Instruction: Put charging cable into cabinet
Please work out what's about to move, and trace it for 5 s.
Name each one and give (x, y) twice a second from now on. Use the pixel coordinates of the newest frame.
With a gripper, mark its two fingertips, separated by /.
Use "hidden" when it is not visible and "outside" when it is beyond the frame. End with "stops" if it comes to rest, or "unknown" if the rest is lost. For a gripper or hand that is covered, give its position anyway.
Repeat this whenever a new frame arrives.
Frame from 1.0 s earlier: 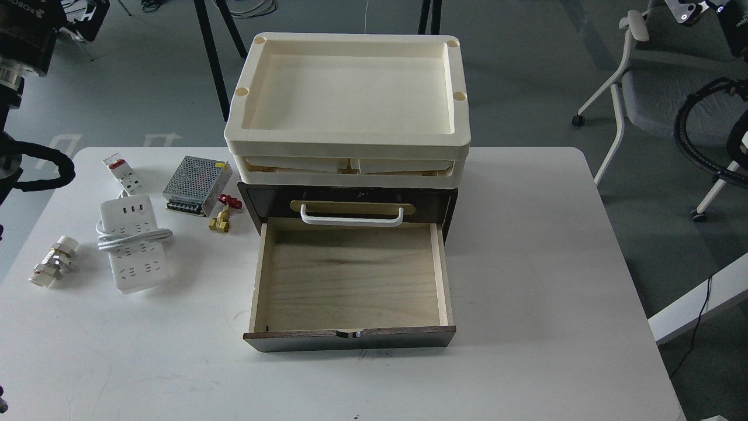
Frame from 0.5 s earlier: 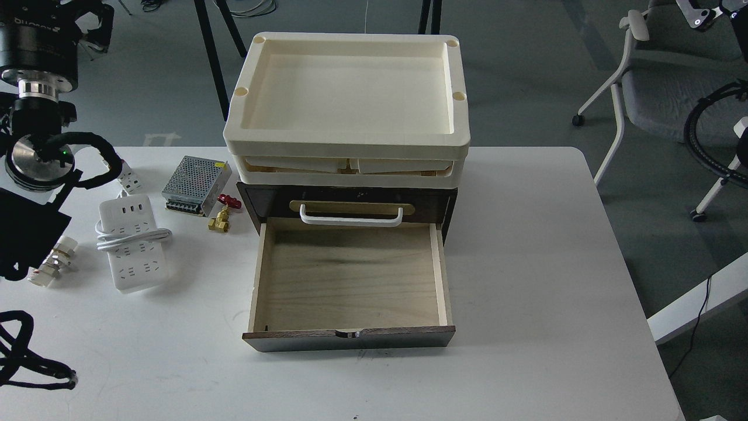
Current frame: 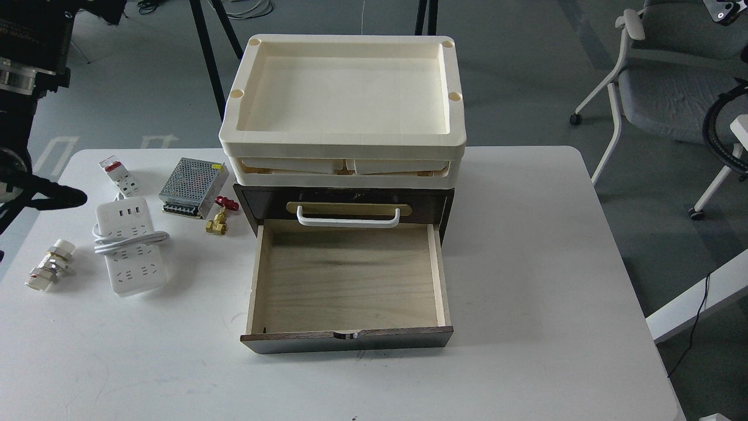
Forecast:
white power strip with coiled cable: (133, 243) (133, 243) (133, 243) (133, 243) (133, 243) (135, 243) (138, 241) (167, 269) (200, 307) (269, 282) (308, 273)
robot's left gripper: outside (191, 165)/(164, 156) (167, 199)/(128, 172) (168, 240)/(132, 216) (152, 244)/(123, 223) (141, 231)/(129, 220) (140, 228)/(140, 228) (100, 205)/(100, 205) (149, 268)/(149, 268) (253, 252)/(253, 252) (311, 236)/(311, 236)

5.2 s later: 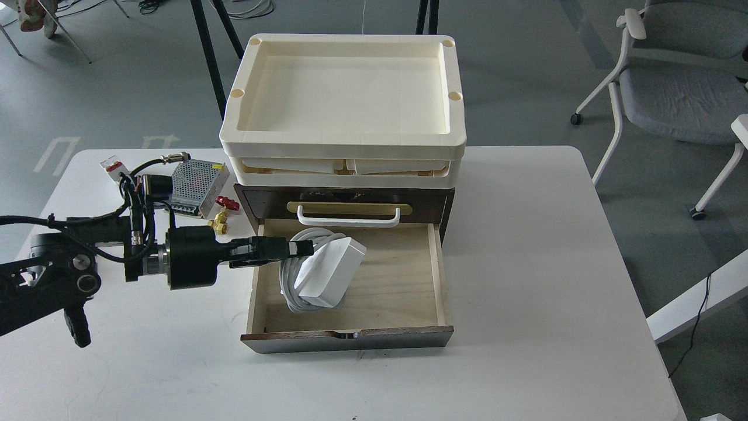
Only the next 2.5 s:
white power strip with coiled cable: (321, 270) (323, 271) (340, 277) (351, 287) (345, 307) (342, 309)
wooden drawer with dark front: (348, 284) (348, 284) (348, 284) (343, 289) (327, 303) (325, 303)
dark wooden cabinet with white handle: (346, 193) (346, 193) (346, 193) (345, 193) (337, 188) (324, 178)
cream plastic organizer tray: (346, 110) (346, 110) (346, 110) (345, 110) (339, 107) (328, 101)
robot's left gripper: (309, 244)/(309, 244) (301, 246)/(301, 246) (319, 251)/(315, 254) (329, 249)/(317, 265) (232, 151)/(233, 185) (54, 90)/(81, 134)

